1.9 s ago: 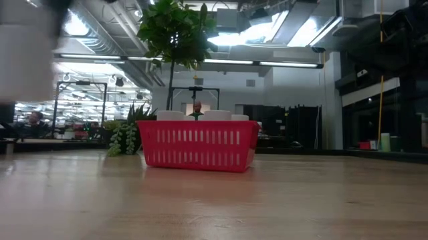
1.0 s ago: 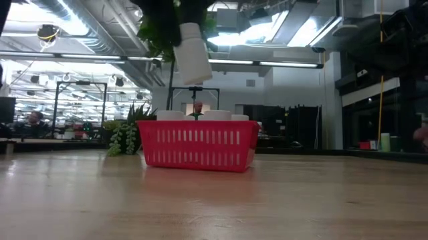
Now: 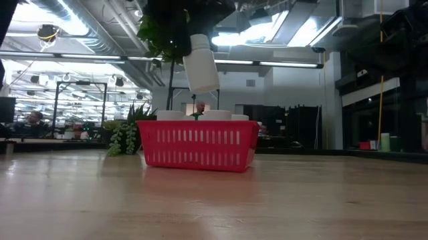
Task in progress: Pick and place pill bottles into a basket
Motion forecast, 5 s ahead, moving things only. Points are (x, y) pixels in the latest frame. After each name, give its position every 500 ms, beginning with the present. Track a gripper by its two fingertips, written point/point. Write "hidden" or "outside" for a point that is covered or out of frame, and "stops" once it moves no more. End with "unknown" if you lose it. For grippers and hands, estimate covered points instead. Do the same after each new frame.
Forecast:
red plastic basket: (198, 145) (193, 145) (188, 144) (186, 144) stops
white pill bottle: (201, 65) (195, 82) (185, 88) (151, 75) (104, 54) (45, 70) (6, 118) (0, 133) stops
white pill bottle: (170, 138) (170, 138) (167, 138) (163, 141) (162, 144) stops
white pill bottle: (217, 139) (215, 139) (208, 139) (203, 139) stops
white pill bottle: (237, 139) (231, 139) (223, 139) (219, 139) stops
white pill bottle: (185, 139) (179, 139) (176, 139) stops
robot's left gripper: (206, 57)/(189, 55) (199, 77)/(181, 77) (195, 77)/(177, 77) (185, 64)/(169, 62) (157, 23)/(135, 16) (68, 64)/(17, 53) (37, 111)/outside (44, 107)/outside (119, 31)/(57, 10) (179, 53)/(151, 48) (176, 91)/(149, 91)

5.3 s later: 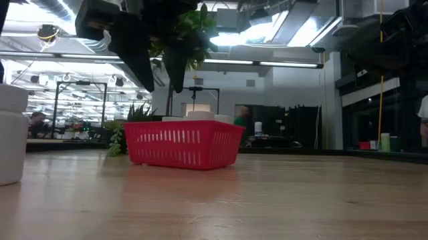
red plastic basket: (185, 144) (185, 144) (185, 144) (180, 144) (175, 143) (173, 143) (171, 143) (171, 143) (164, 143) stops
white pill bottle: (162, 147) (162, 147) (162, 147) (158, 147) (152, 147) (150, 147) (149, 147) (148, 147) (142, 146) (141, 146) (138, 143)
white pill bottle: (201, 139) (201, 139) (201, 139) (194, 139) (185, 138) (183, 138) (182, 138) (182, 138) (171, 137) stops
white pill bottle: (219, 139) (219, 139) (219, 139) (214, 139) (208, 139) (206, 139) (204, 139) (204, 139) (195, 137) stops
white pill bottle: (173, 139) (173, 139) (173, 139) (170, 139) (166, 139) (164, 139) (162, 139) (162, 139) (156, 138) stops
robot's left gripper: (179, 91)/(154, 91) (187, 101)/(166, 102) (181, 109)/(160, 108) (178, 109)/(160, 108) (162, 132)/(144, 132) (164, 132)/(144, 132) (167, 132)/(143, 130) (167, 132)/(142, 130) (151, 147)/(125, 146) (153, 148)/(132, 147) (159, 134)/(140, 134)

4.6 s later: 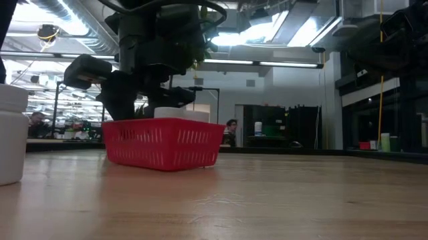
white pill bottle: (141, 146) (138, 143) (137, 131) (148, 80) hidden hidden hidden hidden (231, 0) stops
robot's left gripper: (152, 148)/(132, 147) (158, 133)/(138, 133) (154, 127)/(134, 127) (155, 80)/(136, 79) outside outside outside outside outside outside outside
robot's right gripper: (349, 47)/(348, 48) (349, 47)/(348, 48) (349, 47)/(348, 48) (349, 47)/(348, 48) (349, 47)/(348, 48) (349, 37)/(348, 38) outside outside outside outside outside

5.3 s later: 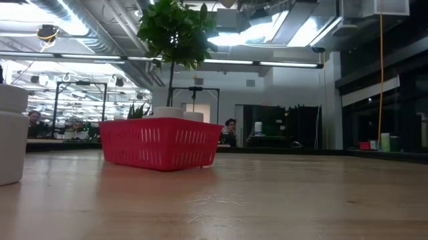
white pill bottle: (231, 0) (228, 0) (211, 8) (195, 16) (178, 23) (177, 55) (167, 55) (188, 81) (194, 82) (208, 83) (216, 88)
robot's right gripper: outside outside outside outside (184, 3)/(183, 16) (180, 37)/(179, 46) (172, 39)/(171, 47) (192, 64)/(190, 71) (189, 63)/(187, 68) (214, 69)/(210, 73) (221, 70)/(217, 74)

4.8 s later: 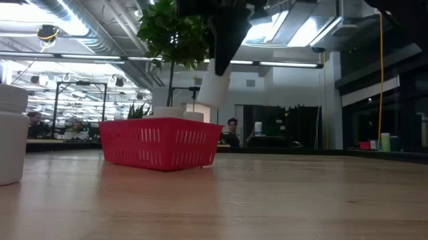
red plastic basket: (160, 143) (160, 143) (160, 143) (160, 143) (160, 143) (162, 143) (163, 143) (165, 143) (166, 143) (166, 143) (171, 143)
white pill bottle: (215, 83) (218, 95) (208, 98) (203, 102) (196, 102) (191, 102) (185, 110) (182, 121) (180, 122) (180, 125) (185, 135)
white pill bottle: (168, 137) (168, 137) (165, 137) (167, 137) (168, 137) (170, 137) (171, 137) (173, 137) (174, 137) stops
white pill bottle: (191, 138) (191, 138) (186, 138) (189, 138) (190, 138) (194, 138) (195, 138) (196, 138) (197, 138) (197, 138) (200, 138)
robot's right gripper: (218, 69)/(215, 74) (221, 81)/(217, 85) (211, 84)/(206, 88) (208, 88)/(204, 91) (199, 85)/(195, 89) (194, 87)/(191, 91) (186, 89)/(183, 93) (187, 108)/(184, 110) (181, 105)/(178, 109) (180, 105)/(177, 108) (191, 121)/(187, 124)

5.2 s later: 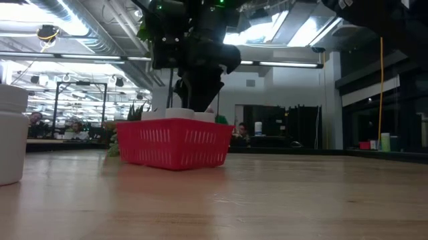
robot's left gripper: outside outside outside outside outside outside outside outside outside outside (55, 19)/outside
robot's right gripper: (190, 121)/(186, 124) (188, 120)/(183, 124) (185, 97)/(182, 101) (204, 3)/(200, 18) outside outside (363, 7)/(350, 19) (354, 43)/(343, 53) stops

